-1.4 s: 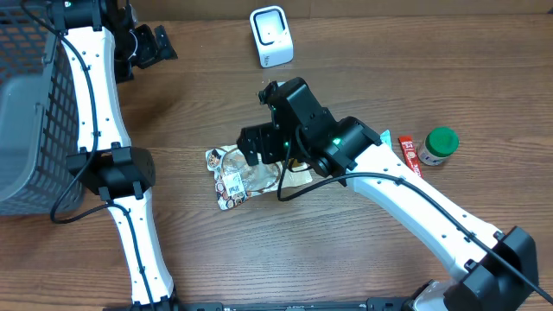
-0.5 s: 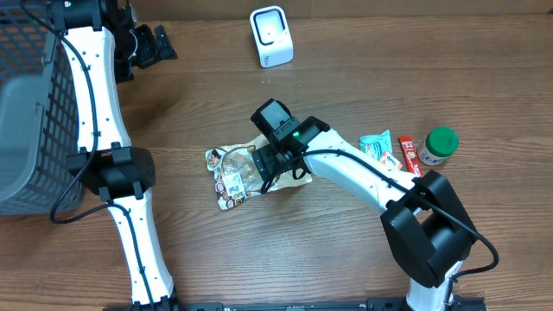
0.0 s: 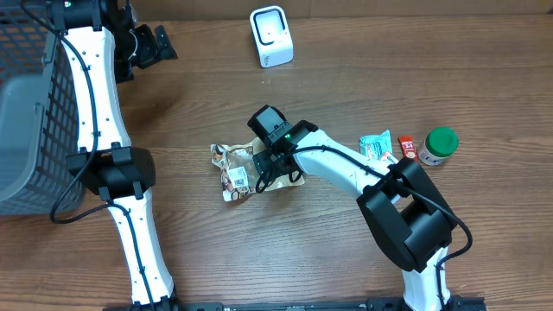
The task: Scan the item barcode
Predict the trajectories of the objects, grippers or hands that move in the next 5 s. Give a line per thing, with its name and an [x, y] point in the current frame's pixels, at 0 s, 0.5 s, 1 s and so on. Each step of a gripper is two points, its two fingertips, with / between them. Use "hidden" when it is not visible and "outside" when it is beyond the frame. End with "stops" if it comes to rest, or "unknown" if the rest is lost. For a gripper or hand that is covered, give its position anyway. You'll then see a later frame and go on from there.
beige and brown snack pouch: [256, 167] [246, 147] [236, 128] [225, 88] hidden hidden hidden [261, 5] [264, 9] [261, 19] [251, 28]
robot's right gripper: [266, 172]/[291, 161] [270, 167]/[274, 165] [256, 126]/[261, 123] [258, 79]/[264, 76] outside outside outside [270, 6]/[274, 4] [270, 24]/[273, 21] [265, 37]/[268, 34] [272, 30]/[277, 26]

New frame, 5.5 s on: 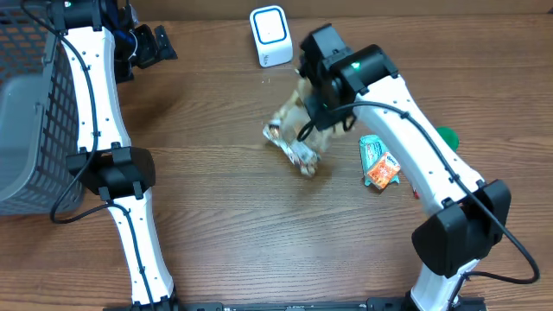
beige and brown snack pouch: [304, 127] [310, 152] [312, 162] stops
robot's right gripper: [325, 117]/[332, 114] [323, 139]/[362, 124] [322, 139]/[361, 124] [322, 139]/[360, 124] [326, 128]/[368, 112] [346, 119]/[396, 99] [414, 164]/[480, 136] [467, 247]/[539, 216] [490, 274]/outside [449, 205]/[522, 185] [390, 186]/[447, 161]

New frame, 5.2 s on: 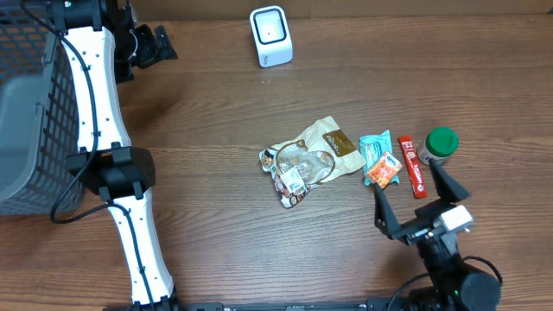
robot's left gripper: [136, 75]/[172, 57] [136, 75]/[172, 57] [136, 75]/[172, 57] [136, 75]/[172, 57] [136, 75]/[172, 57] [145, 63]/[184, 46] [126, 12]/outside [65, 88]/[140, 82] [97, 188]/[160, 178] [127, 156]/[179, 148] [145, 143]/[192, 142]
robot's right gripper: [378, 184]/[429, 160] [362, 190]/[405, 170] [365, 188]/[409, 170] stops

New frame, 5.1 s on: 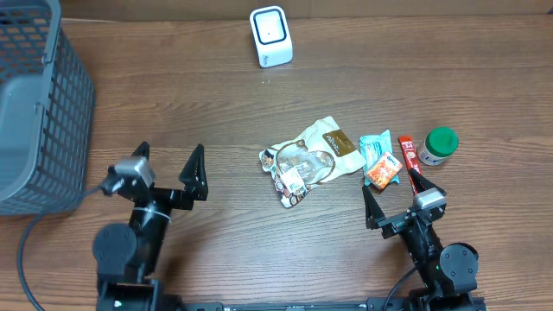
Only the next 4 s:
robot's left gripper: [147, 144]/[194, 146] [157, 172]/[199, 174] [146, 183]/[191, 182] stops

